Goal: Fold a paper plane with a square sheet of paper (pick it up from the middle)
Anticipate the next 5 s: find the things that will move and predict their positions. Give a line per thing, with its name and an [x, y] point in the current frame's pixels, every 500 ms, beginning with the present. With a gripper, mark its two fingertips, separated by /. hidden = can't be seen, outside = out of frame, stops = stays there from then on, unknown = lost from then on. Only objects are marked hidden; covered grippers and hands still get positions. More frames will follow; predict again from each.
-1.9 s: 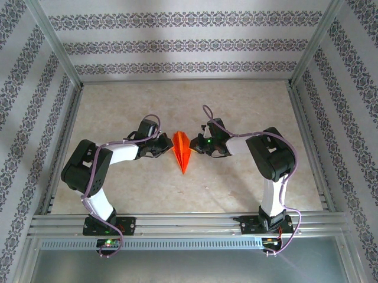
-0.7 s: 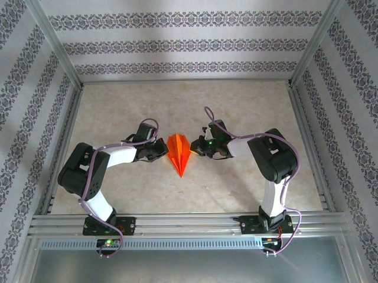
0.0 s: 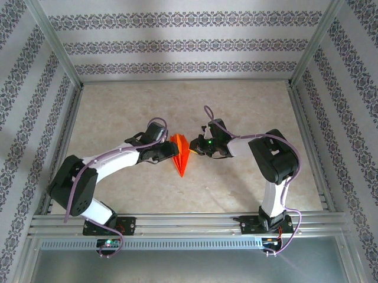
robot's left gripper: [170, 155]/[177, 152] [173, 158]/[179, 156] [177, 160]/[183, 159] [176, 157]/[184, 154] [173, 158]/[183, 156] [178, 159]/[188, 157] [178, 160]/[185, 160] [178, 160]/[182, 160] [179, 160]/[180, 160] [174, 158]/[180, 158] [174, 159]/[182, 159]
robot's right gripper: [189, 148]/[189, 149] [188, 149]/[189, 149] [188, 149]/[189, 149] [188, 149]/[189, 149] [189, 149]/[189, 149] [189, 149]/[189, 149] [189, 149]/[189, 149] [189, 149]/[189, 149] [190, 145]/[194, 148] [198, 137]/[203, 140] [198, 138]/[203, 141]

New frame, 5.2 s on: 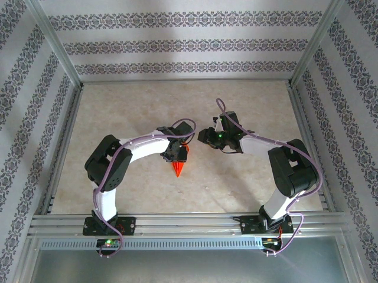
orange paper plane: [179, 154] [179, 154] [178, 154] [178, 148] [178, 125] [178, 121] [178, 118] stops
robot's left gripper: [175, 160]/[182, 160] [177, 160]/[179, 160] [177, 160]/[177, 160] [175, 152]/[175, 152] [177, 127]/[177, 127] [179, 120]/[180, 120] [176, 122]/[179, 122] [176, 124]/[180, 123] [176, 123]/[180, 123] [175, 122]/[181, 122] [174, 118]/[180, 118]
robot's right gripper: [198, 138]/[203, 141] [198, 138]/[203, 141] [198, 139]/[203, 141] [199, 140]/[207, 144] [209, 135]/[225, 139] [212, 138]/[230, 141] stops

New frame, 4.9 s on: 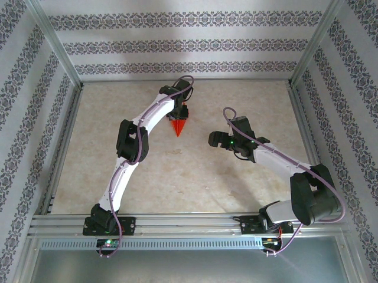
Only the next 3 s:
robot's left gripper: [175, 119]/[180, 119] [168, 108]/[176, 107] [113, 122]/[136, 117] [87, 150]/[108, 141] [104, 141]/[125, 138] [109, 133]/[130, 131] [112, 130]/[133, 130]
robot's right gripper: [212, 139]/[230, 142] [214, 136]/[232, 140] [240, 119]/[262, 123] [256, 133]/[277, 138] [246, 129]/[267, 129] stops

